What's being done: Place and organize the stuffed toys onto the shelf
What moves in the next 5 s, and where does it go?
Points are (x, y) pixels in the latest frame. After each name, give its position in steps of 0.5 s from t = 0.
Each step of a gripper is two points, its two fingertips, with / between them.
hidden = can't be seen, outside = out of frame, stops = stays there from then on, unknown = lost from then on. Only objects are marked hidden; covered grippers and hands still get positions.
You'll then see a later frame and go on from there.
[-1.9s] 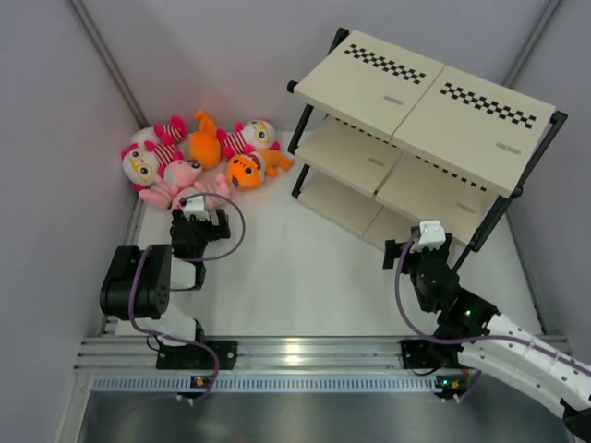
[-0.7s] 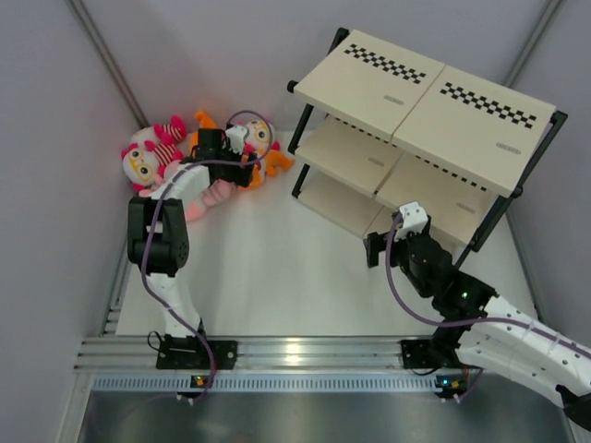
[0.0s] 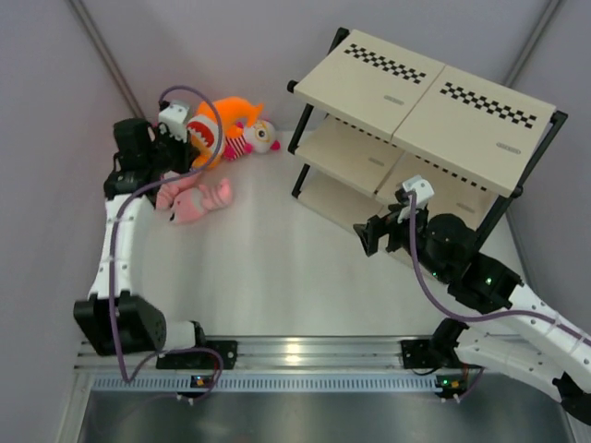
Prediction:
orange shark plush: (222, 129) (253, 222) (257, 228) (324, 136) (416, 64) (440, 81) (464, 98) (481, 111) stops
orange shark plush: (205, 144) (205, 144) (205, 144) (205, 144) (205, 144) (205, 144) (205, 144) (205, 144) (204, 146) (202, 148) (222, 155)
robot's left gripper: (200, 153)/(201, 153) (221, 225)/(221, 225) (226, 230)/(226, 231) (203, 195)/(219, 221) (182, 192)/(210, 216) (183, 195)/(211, 218) (183, 197)/(211, 220) (180, 157)/(209, 168) (186, 140)/(214, 143) (203, 153)/(203, 153) (202, 146)/(202, 147)
robot's right gripper: (354, 225)/(387, 206) (298, 222)/(321, 191) (275, 236)/(288, 216) (286, 198)/(286, 197) (450, 95)/(451, 96) (481, 129)/(485, 134) (475, 121)/(494, 147) (477, 110)/(513, 136) (477, 119)/(519, 137) (480, 123)/(521, 139) (488, 119)/(535, 123)

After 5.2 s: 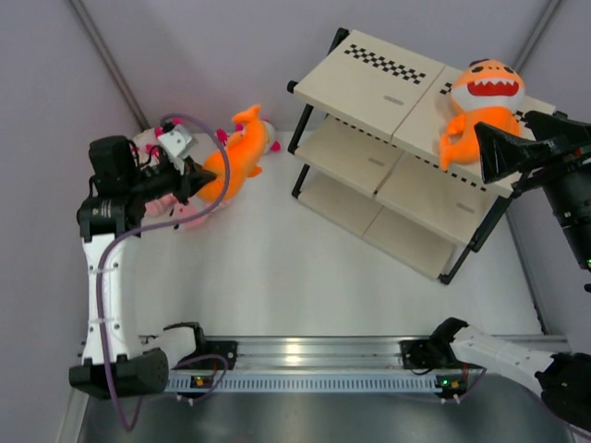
orange shark plush: (233, 158) (260, 195) (278, 170) (295, 137) (330, 90) (365, 70) (381, 63) (377, 66) stops
light pink plush: (200, 200) (200, 200) (200, 200) (200, 200) (200, 200) (200, 200) (200, 200) (200, 200) (201, 201) (203, 202) (224, 221)
robot's left gripper: (214, 173)/(214, 173) (234, 210)/(234, 210) (234, 213)/(234, 213) (222, 186)/(237, 221) (187, 174)/(217, 192) (190, 187)/(219, 202) (191, 190)/(220, 205) (194, 194)/(221, 209) (180, 210)/(208, 221) (188, 217)/(196, 222) (216, 216)/(217, 218)
robot's right gripper: (477, 120)/(526, 109) (326, 170)/(347, 139) (285, 190)/(300, 160) (283, 172)/(284, 171) (379, 62)/(381, 61) (351, 85)/(352, 84) (360, 86)/(375, 68) (318, 110)/(346, 72) (319, 163)/(353, 121) (310, 194)/(339, 154) (299, 218)/(321, 177)

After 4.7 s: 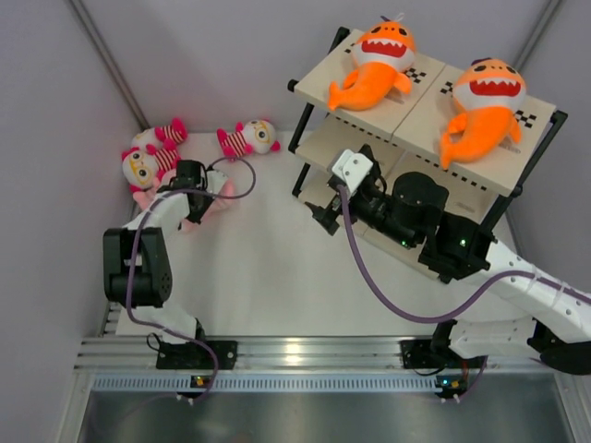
light pink plush: (204, 204) (238, 232) (261, 249) (306, 219) (346, 171) (349, 146) (354, 143) stops
robot's left gripper: (193, 217)/(194, 217) (239, 237)/(240, 239) (251, 260)/(251, 262) (236, 224)/(248, 251) (215, 216)/(236, 239) (212, 217)/(234, 239) (210, 221)/(233, 243) (199, 213)/(224, 233) (148, 201)/(177, 212) (166, 178)/(193, 188) (185, 183)/(185, 183)
robot's right gripper: (306, 202)/(333, 162) (289, 235)/(305, 192) (272, 252)/(278, 220) (299, 228)/(300, 227) (339, 166)/(340, 165) (338, 157)/(339, 156) (341, 158)/(345, 152) (328, 177)/(346, 150) (320, 182)/(341, 151) (325, 184)/(348, 153) (325, 194)/(348, 163)

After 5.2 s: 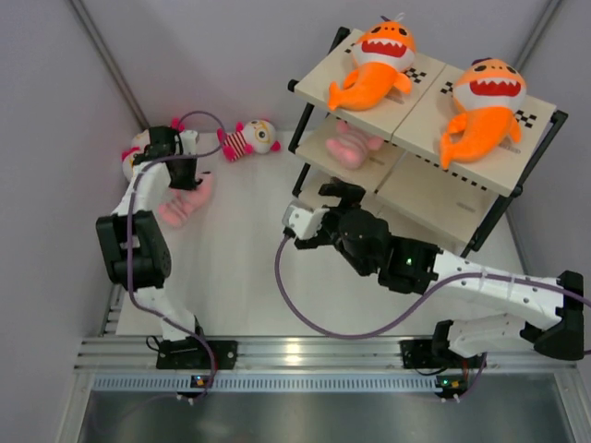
light pink plush: (186, 199) (227, 216) (238, 223) (237, 218) (240, 219) (265, 234) (329, 210) (378, 192) (389, 176) (390, 183) (391, 185)
robot's left gripper: (195, 188)/(195, 188) (234, 202)/(235, 202) (242, 215)/(242, 215) (241, 213)/(241, 213) (240, 209)/(241, 209) (229, 193)/(253, 207) (227, 187)/(252, 203) (228, 187)/(252, 203) (276, 200)/(292, 224) (344, 163)/(349, 202) (367, 182)/(367, 205)
robot's right gripper: (315, 213)/(331, 179) (264, 264)/(247, 244) (238, 254)/(212, 246) (225, 246)/(212, 241) (230, 244)/(229, 244) (253, 242)/(253, 241) (329, 216)/(329, 215) (373, 194)/(373, 193) (384, 178)/(384, 177) (383, 186)/(384, 186) (382, 188)/(383, 187)

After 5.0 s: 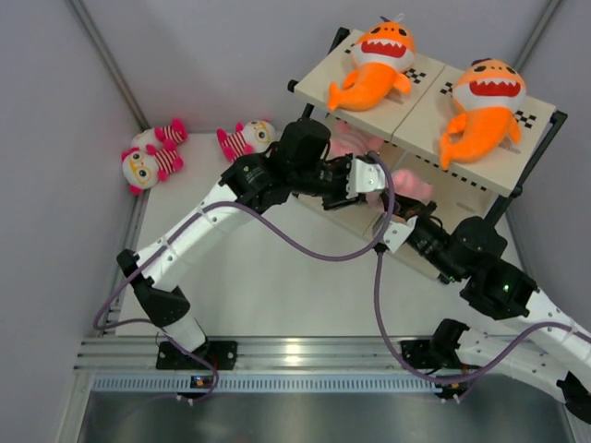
light pink plush: (392, 185) (389, 197) (402, 186) (419, 183) (425, 180) stops
white and magenta striped plush: (249, 138) (249, 138) (249, 138) (249, 138) (249, 138) (249, 138) (249, 138) (249, 138) (251, 138) (251, 138) (245, 174)
robot's left gripper: (368, 188)/(368, 201) (368, 198)/(368, 199) (382, 200)/(381, 201) (407, 198)/(407, 199) (410, 182)/(401, 202) (372, 231)/(358, 258) (228, 208)/(234, 230) (210, 147)/(227, 157) (217, 140)/(240, 145) (236, 149)/(236, 149) (225, 187)/(225, 187)
robot's right gripper: (383, 188)/(383, 188) (413, 187)/(449, 155) (447, 154)/(494, 127) (448, 159)/(494, 132) (433, 170)/(477, 144) (426, 174)/(469, 145) (416, 179)/(458, 146) (407, 185)/(447, 150) (390, 195)/(425, 160) (391, 196)/(426, 161) (400, 198)/(437, 164)

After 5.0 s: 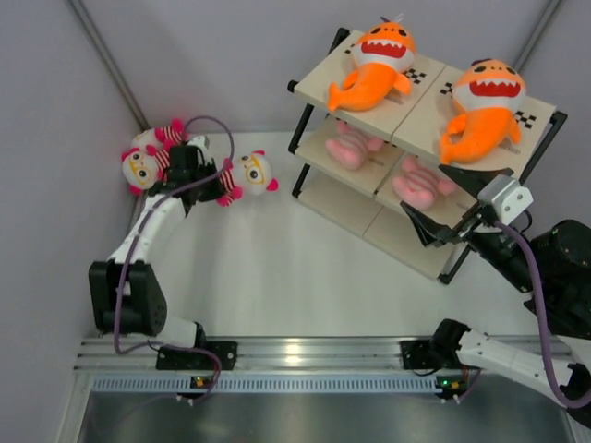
white and magenta striped plush: (245, 177) (297, 227) (331, 207) (343, 197) (351, 201) (347, 211) (345, 212) (345, 212) (345, 212) (345, 205) (345, 183)
robot's left gripper: (226, 191)/(226, 191) (274, 240)/(274, 240) (308, 214)/(308, 214) (322, 206)/(322, 206) (326, 207)/(335, 204) (319, 212)/(338, 210) (267, 189)/(289, 193) (181, 202)/(205, 198) (179, 202)/(203, 199) (154, 210)/(180, 211) (150, 213)/(177, 215)
robot's right gripper: (401, 198)/(438, 164) (394, 194)/(431, 160) (400, 196)/(438, 164) (400, 195)/(437, 165) (399, 196)/(436, 166) (392, 198)/(428, 167) (354, 198)/(385, 169) (299, 250)/(313, 222) (320, 236)/(334, 217) (330, 224)/(330, 224) (333, 196)/(334, 195)

